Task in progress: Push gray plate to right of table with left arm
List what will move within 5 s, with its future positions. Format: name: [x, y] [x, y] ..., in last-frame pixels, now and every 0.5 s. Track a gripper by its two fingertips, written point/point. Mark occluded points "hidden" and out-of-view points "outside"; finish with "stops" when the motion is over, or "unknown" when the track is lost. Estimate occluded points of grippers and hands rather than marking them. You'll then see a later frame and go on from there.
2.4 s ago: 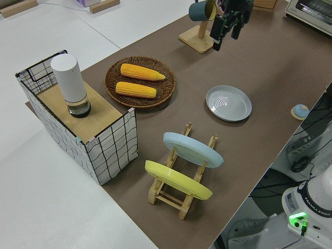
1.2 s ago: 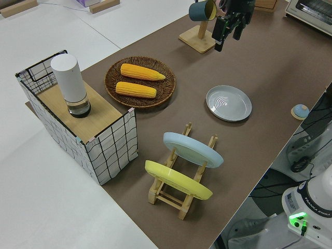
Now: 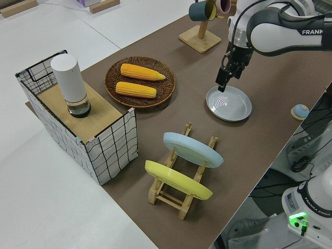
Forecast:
gray plate: [229, 103] [229, 103] [229, 103] [229, 103] [230, 103] [232, 102] [239, 96] [246, 91] [253, 84] [260, 75] [266, 69]
robot's left gripper: [234, 78]/[221, 90] [232, 93]/[219, 105] [229, 107]/[217, 119] [229, 110]/[217, 122] [224, 116]/[219, 121] [222, 117]/[220, 118] [223, 113]/[223, 113] [236, 103]/[236, 103] [245, 96]/[244, 97] [250, 87]/[250, 87] [256, 81]/[256, 81]

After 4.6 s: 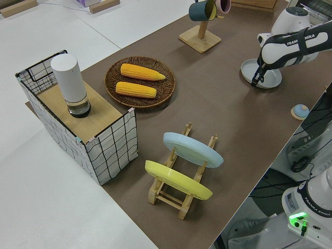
gray plate: [261, 74] [267, 67] [272, 61] [277, 59] [281, 56] [284, 54] stops
robot's left gripper: [252, 85]/[252, 85] [258, 80]/[257, 80] [265, 73]/[265, 73] [273, 68]/[273, 69] [277, 65]/[276, 66] [277, 64]/[276, 66] [280, 58]/[274, 69] [278, 58]/[272, 69] [270, 57]/[264, 67] [264, 56]/[257, 66] [258, 51]/[249, 61]

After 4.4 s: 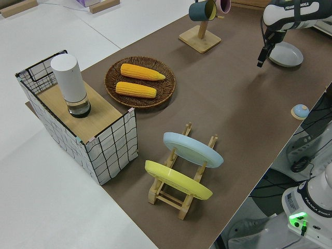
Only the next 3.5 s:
robot's left gripper: [266, 57]/[259, 67] [260, 51]/[251, 61] [250, 54]/[237, 65] [241, 56]/[226, 68] [231, 56]/[214, 68] [224, 48]/[206, 59] [225, 46]/[207, 56] [226, 44]/[208, 55]

